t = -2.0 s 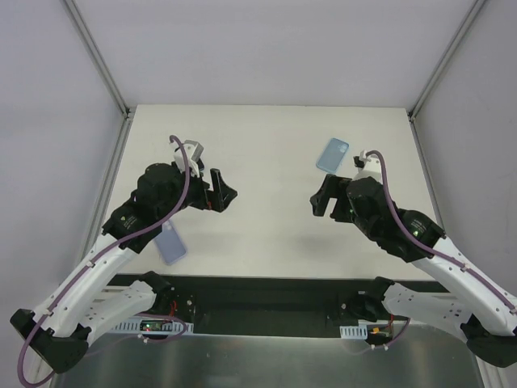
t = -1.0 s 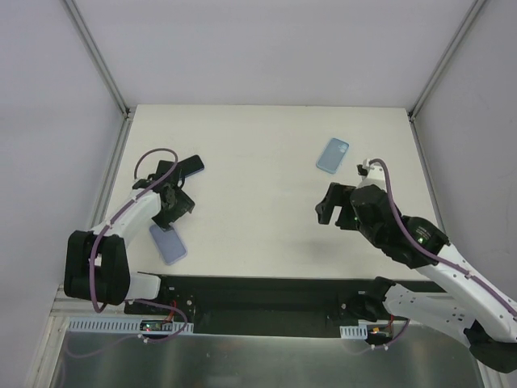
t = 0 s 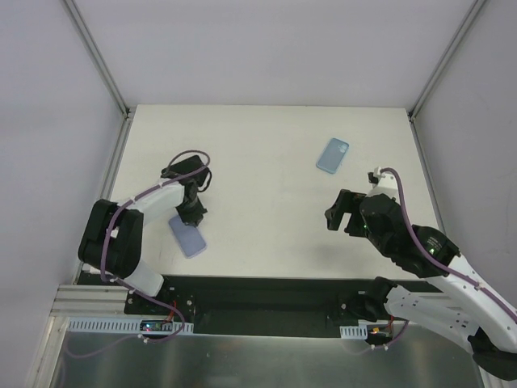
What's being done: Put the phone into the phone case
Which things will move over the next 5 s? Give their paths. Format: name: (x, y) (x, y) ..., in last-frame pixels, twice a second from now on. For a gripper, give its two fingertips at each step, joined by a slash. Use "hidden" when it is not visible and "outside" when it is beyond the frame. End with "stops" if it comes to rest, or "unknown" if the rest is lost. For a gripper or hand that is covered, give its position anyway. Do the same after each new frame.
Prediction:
lavender phone case: (187, 235) (198, 230) (209, 225) (219, 220) stops
black phone: (183, 170) (183, 170) (183, 170) (183, 170) (183, 170) (185, 174) (189, 177) (190, 177) (191, 178) (194, 179) (196, 181)
robot's left gripper: (193, 225)/(194, 224) (220, 212)/(242, 215) (203, 156)/(227, 169) (173, 154)/(197, 158) (171, 159)/(193, 161) (173, 170)/(196, 171) (179, 181)/(202, 184) (178, 182)/(200, 187) (181, 182)/(199, 187) (182, 186)/(200, 188) (187, 186)/(205, 184)
robot's right gripper: (328, 212)/(357, 215) (329, 213)/(359, 217) (332, 212)/(363, 216) (338, 208)/(370, 212) (336, 206)/(369, 208) (345, 209)/(377, 213) (350, 212)/(382, 216) (355, 212)/(386, 217) (352, 215)/(384, 219) (349, 218)/(380, 221) (340, 218)/(370, 222)

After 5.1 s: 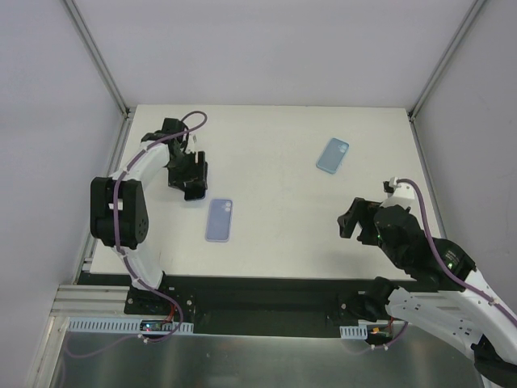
lavender phone case: (219, 220) (219, 220) (219, 220) (219, 220) (220, 221) (220, 221) (220, 221) (234, 230) (246, 236) (249, 237) (250, 237)
black phone: (196, 181) (204, 195) (212, 207) (220, 219) (220, 219) (221, 219) (221, 219) (235, 229) (246, 235) (249, 236) (250, 237)
robot's left gripper: (188, 189)/(206, 187) (207, 218)/(226, 216) (209, 225)/(229, 223) (210, 228)/(230, 226) (206, 223)/(232, 221) (197, 206)/(201, 205) (200, 206)/(201, 206) (221, 213)/(222, 213) (230, 231)/(230, 231) (237, 245)/(238, 245) (236, 234)/(237, 234)
robot's right gripper: (340, 218)/(370, 222) (337, 219)/(367, 222) (337, 219)/(367, 222) (337, 219)/(366, 222) (336, 219)/(365, 223) (325, 221)/(354, 224) (314, 222)/(343, 224) (308, 223)/(337, 225) (295, 229)/(320, 229) (274, 241)/(291, 240) (267, 238)/(280, 236)

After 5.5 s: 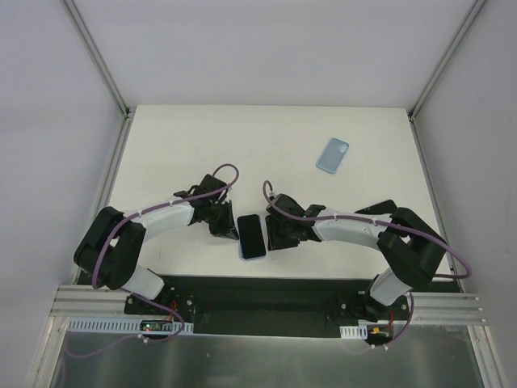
robot's left gripper: (238, 237)/(239, 237) (236, 250)/(236, 250) (241, 254)/(242, 254) (236, 248)/(242, 246) (233, 208)/(234, 207) (232, 224)/(233, 224) (236, 227)/(236, 227) (241, 225)/(242, 225) (241, 222)/(242, 222) (238, 223)/(239, 222) (236, 222)/(245, 220)
robot's right gripper: (270, 249)/(278, 247) (270, 250)/(277, 249) (265, 250)/(272, 248) (263, 249)/(271, 248) (267, 255)/(272, 254) (265, 259)/(270, 258) (271, 237)/(277, 236) (272, 228)/(277, 228) (267, 223)/(271, 223) (268, 223)/(270, 223) (271, 236)/(275, 236)

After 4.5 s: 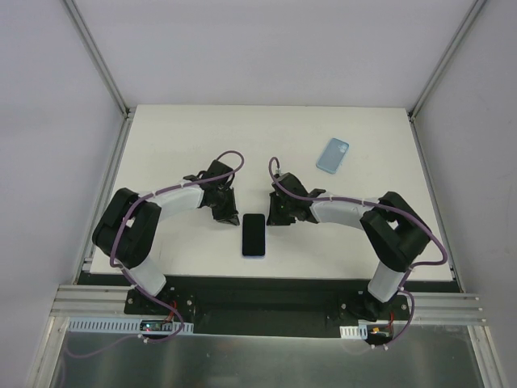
robot's left gripper: (237, 223)/(239, 223) (236, 223)/(245, 220) (237, 231)/(246, 229) (240, 234)/(246, 233) (238, 234)/(248, 232) (238, 227)/(248, 225) (245, 226)/(248, 225) (247, 227)/(249, 226) (248, 229)/(250, 228) (250, 231)/(253, 230) (243, 225)/(255, 217)
robot's right gripper: (268, 223)/(271, 223) (271, 237)/(274, 237) (263, 249)/(266, 249) (262, 245)/(272, 244) (258, 238)/(276, 237) (256, 237)/(275, 235) (249, 231)/(268, 230) (252, 225)/(266, 230) (251, 221)/(259, 227) (259, 230)/(263, 231) (258, 227)/(260, 228)

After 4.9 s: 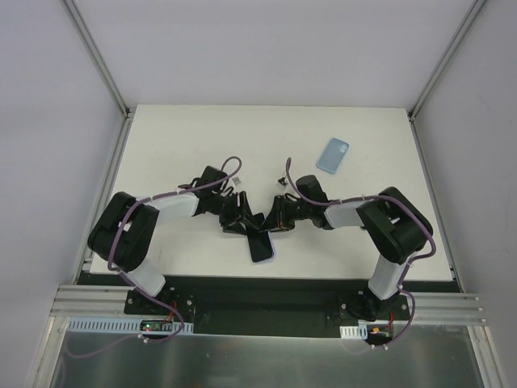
lavender phone case: (259, 238) (253, 217) (250, 215) (250, 224) (248, 226) (250, 216) (249, 206) (250, 205) (251, 207) stops
black phone: (259, 238) (253, 216) (250, 214) (250, 223) (248, 225) (250, 215) (249, 205) (250, 205) (251, 206) stops
robot's left gripper: (247, 231)/(258, 226) (234, 211)/(245, 206) (239, 210)/(245, 208) (242, 207)/(244, 205) (242, 208)/(242, 207) (239, 220)/(243, 216) (241, 224)/(243, 220) (244, 222)/(244, 220) (245, 220)/(246, 218) (247, 220)/(248, 219) (249, 221)/(250, 221)
robot's right gripper: (259, 230)/(261, 230) (254, 208)/(255, 209) (250, 205)/(250, 206) (249, 214)/(249, 215) (247, 215)/(247, 217) (251, 204)/(251, 205) (250, 196)/(250, 197) (251, 195)/(251, 197) (251, 199)/(251, 201) (252, 196)/(252, 202) (254, 196)/(254, 197)

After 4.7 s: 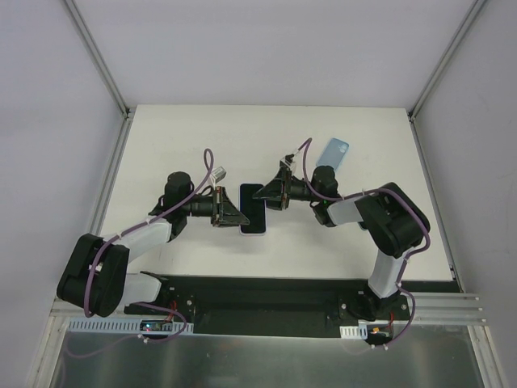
lavender phone case: (253, 209) (253, 209) (252, 205) (249, 187) (243, 181) (236, 183) (233, 187) stops
black phone: (253, 209) (253, 208) (252, 204) (249, 187) (243, 180) (237, 183) (233, 186) stops
robot's left gripper: (249, 221)/(249, 221) (250, 220)/(250, 219) (247, 216)/(248, 215) (247, 195)/(248, 194) (238, 188)/(240, 188) (233, 191)/(235, 189) (211, 187)/(223, 182) (200, 190)/(223, 186) (209, 197)/(230, 195) stops
robot's right gripper: (253, 195)/(253, 200) (255, 195)/(255, 196) (265, 190)/(272, 197) (292, 208)/(311, 208) (300, 216)/(321, 214) (300, 216)/(322, 216) (314, 204)/(341, 207) (330, 177)/(347, 180) (343, 163)/(353, 167) (338, 161)/(346, 165) (337, 168)/(337, 168)

